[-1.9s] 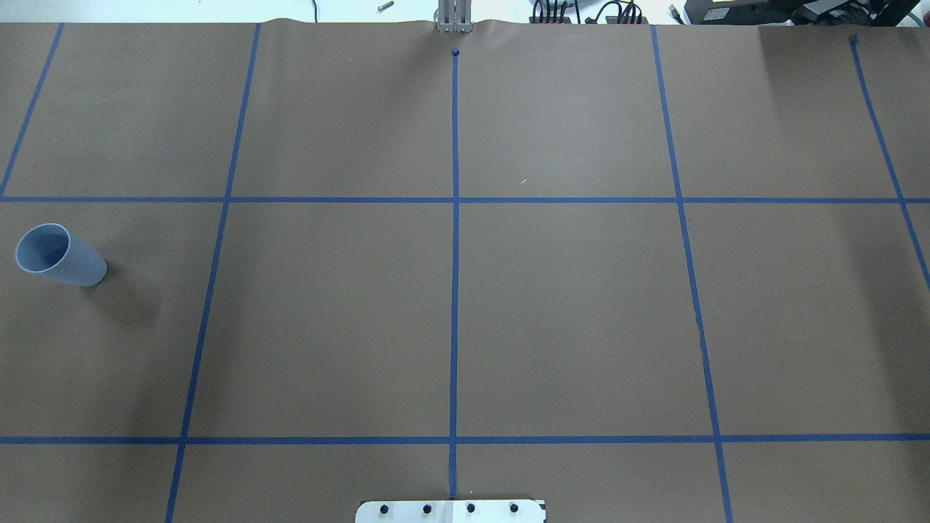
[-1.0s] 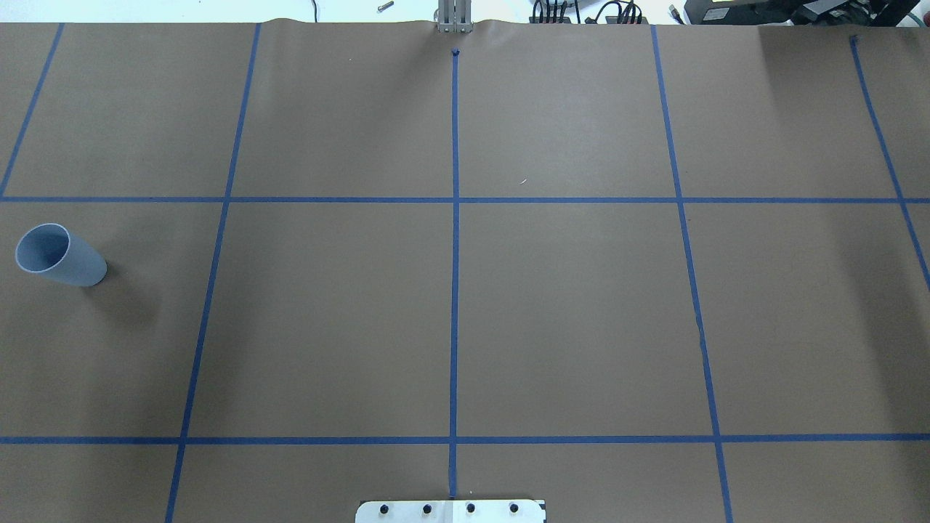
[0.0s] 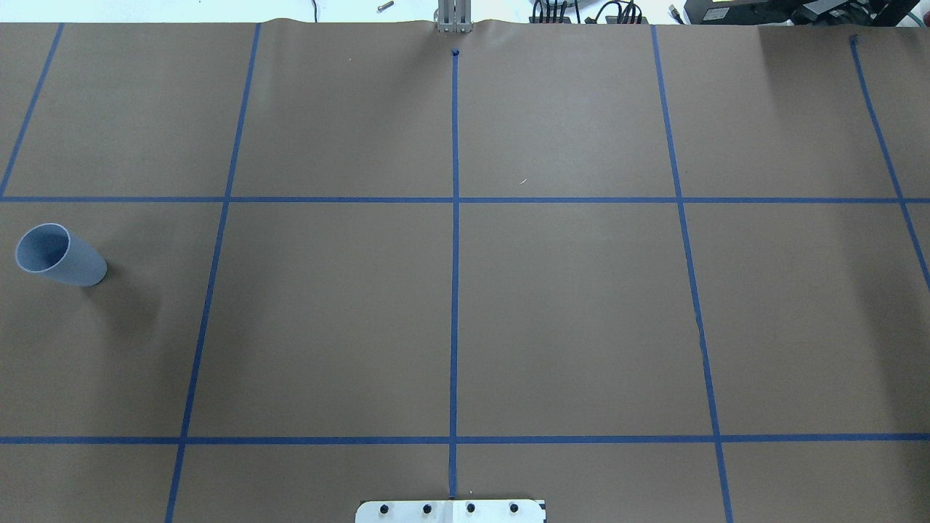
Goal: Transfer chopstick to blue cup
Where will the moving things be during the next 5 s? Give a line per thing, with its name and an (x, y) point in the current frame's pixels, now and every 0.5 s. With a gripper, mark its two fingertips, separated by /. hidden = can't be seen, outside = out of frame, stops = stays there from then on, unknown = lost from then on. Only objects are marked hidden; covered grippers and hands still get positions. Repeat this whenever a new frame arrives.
blue cup: (61, 256) (61, 256) (61, 256) (61, 255) (63, 250) (79, 249) (162, 223) (314, 219) (417, 244) (449, 266) (456, 278)
left gripper: outside outside outside (27, 234)/(23, 243) (43, 235)/(39, 245) (64, 236)/(60, 248) (144, 213)/(140, 224) (305, 207)/(297, 218) (420, 228)/(410, 240) (457, 247)/(446, 259) (418, 244)/(408, 256)
right gripper: outside outside (902, 221)/(902, 235) (883, 226)/(884, 239) (879, 226)/(879, 239) (878, 225)/(878, 238) (878, 225)/(878, 238) (875, 224)/(875, 237) (870, 220)/(870, 233) stops

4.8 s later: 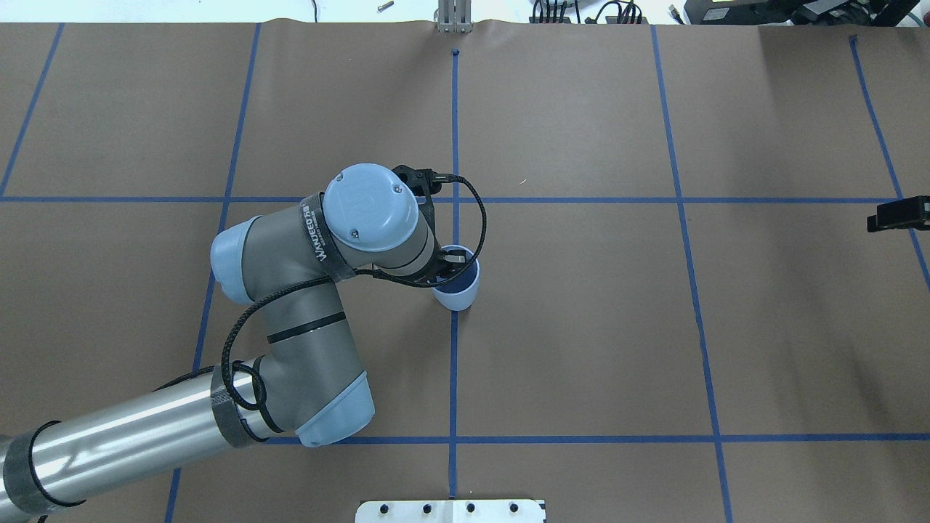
left gripper: (466, 259)/(456, 270) (338, 220)/(328, 231) (209, 182)/(201, 192) (112, 153)/(105, 163) outside outside outside outside outside outside outside

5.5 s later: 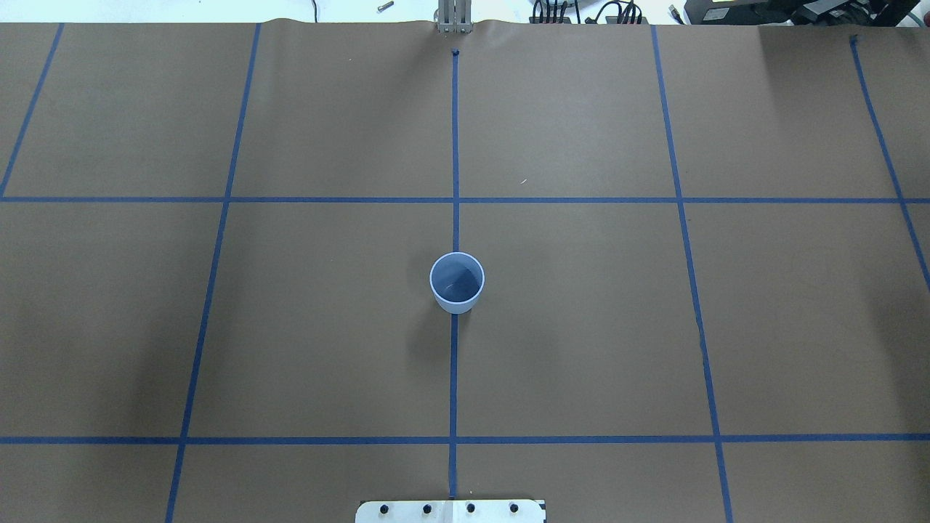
pink chopstick: hidden hidden hidden hidden hidden hidden (869, 99) (746, 119) (578, 175) (488, 212) (467, 237)
right gripper: outside outside outside outside outside outside outside (722, 96)/(728, 109) (617, 145)/(623, 158) (494, 188)/(510, 199) (453, 216)/(479, 225)

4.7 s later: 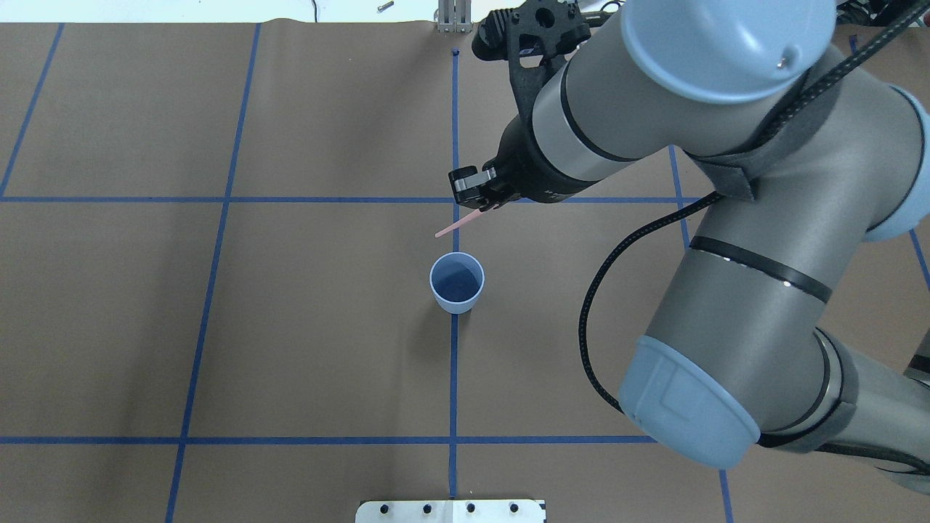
pink chopstick: (464, 221) (469, 245) (475, 270) (477, 281) (478, 289) stops
right gripper: (458, 199)/(478, 209) (450, 225)/(480, 234) (442, 252)/(482, 258) (499, 212)/(552, 211) (572, 156)/(638, 147) (688, 106)/(759, 94) outside outside outside outside outside

